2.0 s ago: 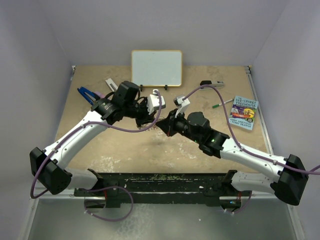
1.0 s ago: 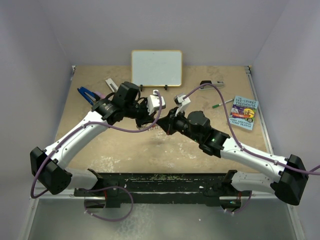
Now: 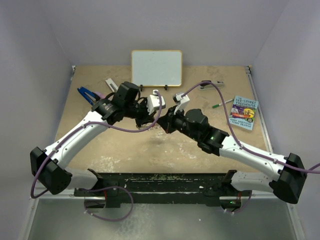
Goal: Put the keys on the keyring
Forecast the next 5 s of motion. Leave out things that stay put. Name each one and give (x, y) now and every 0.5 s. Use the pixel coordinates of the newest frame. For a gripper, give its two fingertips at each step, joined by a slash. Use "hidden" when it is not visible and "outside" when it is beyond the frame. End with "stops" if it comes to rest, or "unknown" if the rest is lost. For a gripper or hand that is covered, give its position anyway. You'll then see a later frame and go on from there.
red-tagged key: hidden hidden hidden hidden hidden hidden hidden (155, 123) (156, 123) (156, 122) (156, 130)
robot's right gripper: (157, 119)/(157, 119) (158, 119)/(158, 119) (158, 120)/(158, 120) (158, 120)/(158, 120) (158, 120)/(158, 120) (159, 119)/(159, 119) (159, 119)/(159, 119) (159, 120)/(159, 120) (160, 120)/(160, 120) (159, 123)/(159, 123) (159, 127)/(159, 127)

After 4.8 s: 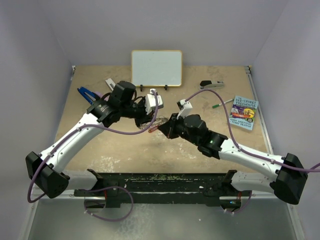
large metal keyring with clips: (153, 122) (153, 121) (153, 120) (152, 115) (151, 111) stops
red-tagged key: (154, 129) (158, 132) (162, 135) (158, 132) (153, 128) (150, 125) (148, 122) (146, 119) (147, 118) stops
robot's left gripper: (156, 119)/(156, 120) (155, 118)/(156, 118) (155, 115)/(155, 116) (150, 110)/(150, 110) (147, 110)/(147, 111) stops
robot's right gripper: (159, 127)/(159, 127) (160, 127)/(160, 127) (165, 133)/(165, 133) (163, 132)/(163, 132) (154, 126)/(154, 126) (148, 120)/(148, 120) (150, 117)/(150, 117) stops

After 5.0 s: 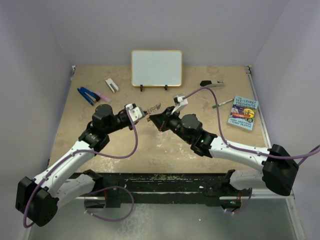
large metal keyring with clips: (151, 109) (153, 111) (154, 118) (156, 127) (159, 128) (160, 127) (161, 125) stops
red-tagged key: (149, 119) (151, 120) (155, 120) (159, 123) (160, 123) (161, 121) (161, 120) stops
robot's left gripper: (147, 113)/(147, 113) (148, 113)/(148, 113) (152, 119)/(152, 119) (158, 119)/(158, 119) (159, 120)/(159, 120) (160, 115)/(160, 115) (160, 114)/(160, 114) stops
robot's right gripper: (151, 116)/(151, 116) (150, 117)/(152, 116) (157, 117)/(160, 115) (163, 117)/(165, 115) (161, 118)/(161, 118) (164, 117)/(164, 117) (162, 118)/(162, 118) (163, 116)/(163, 116) (162, 115)/(162, 115) (162, 117)/(167, 113) (165, 117)/(170, 113)

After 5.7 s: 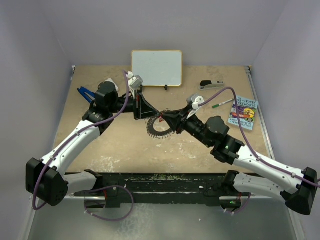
robot's right gripper: (162, 114)/(165, 112) (162, 114)/(162, 114) (162, 114)/(162, 114) (160, 113)/(161, 113) (169, 114)/(174, 110) (160, 114)/(167, 108) (160, 111)/(166, 106) (159, 107)/(162, 104) (160, 107)/(164, 104) stops

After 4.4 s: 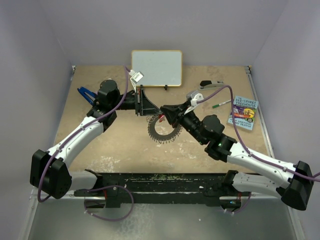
large metal keyring with clips: (165, 127) (163, 124) (167, 122) (171, 121) (175, 117) (175, 113) (170, 113) (170, 109) stops
red-tagged key: (162, 118) (162, 118) (168, 118) (170, 116) (171, 115) hidden (173, 107) (172, 105) (170, 105) (170, 103) (169, 103)
robot's left gripper: (162, 111)/(162, 111) (162, 111)/(162, 111) (157, 106)/(158, 107) (161, 105)/(162, 106) (161, 109)/(162, 111) (161, 106)/(161, 109) (169, 100)/(170, 104) (171, 100)/(172, 104) (170, 100)/(171, 102) (169, 99)/(169, 100) (167, 99)/(167, 99)
robot's right gripper: (162, 106)/(163, 105) (162, 106)/(162, 106) (168, 105)/(168, 105) (176, 107)/(176, 107) (179, 109)/(179, 109) (179, 104)/(179, 104) (176, 100)/(176, 100) (175, 99)/(175, 99) (174, 98)/(174, 98) (174, 99)/(174, 99) (171, 100)/(171, 100)

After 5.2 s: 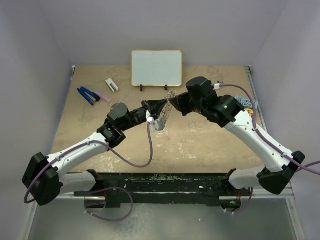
red-tagged key: (168, 103) (167, 105) (166, 107) (165, 109) (162, 111) (162, 110) (163, 109) stops
robot's left gripper: (167, 99)/(167, 100) (162, 99)/(163, 102) (164, 103)/(165, 106) (163, 106)/(165, 110) (164, 108)/(165, 112) (162, 107)/(163, 111) (163, 106)/(164, 110) (163, 107)/(164, 108) (163, 107)/(163, 107) (163, 108)/(163, 108) (161, 103)/(161, 103)
robot's right gripper: (171, 100)/(171, 100) (172, 101)/(172, 101) (171, 102)/(171, 102) (168, 105)/(168, 105) (166, 105)/(166, 105) (165, 105)/(165, 105) (165, 105)/(165, 105) (165, 105)/(165, 105) (165, 105)/(165, 105) (164, 101)/(166, 107) (173, 99)/(177, 109)

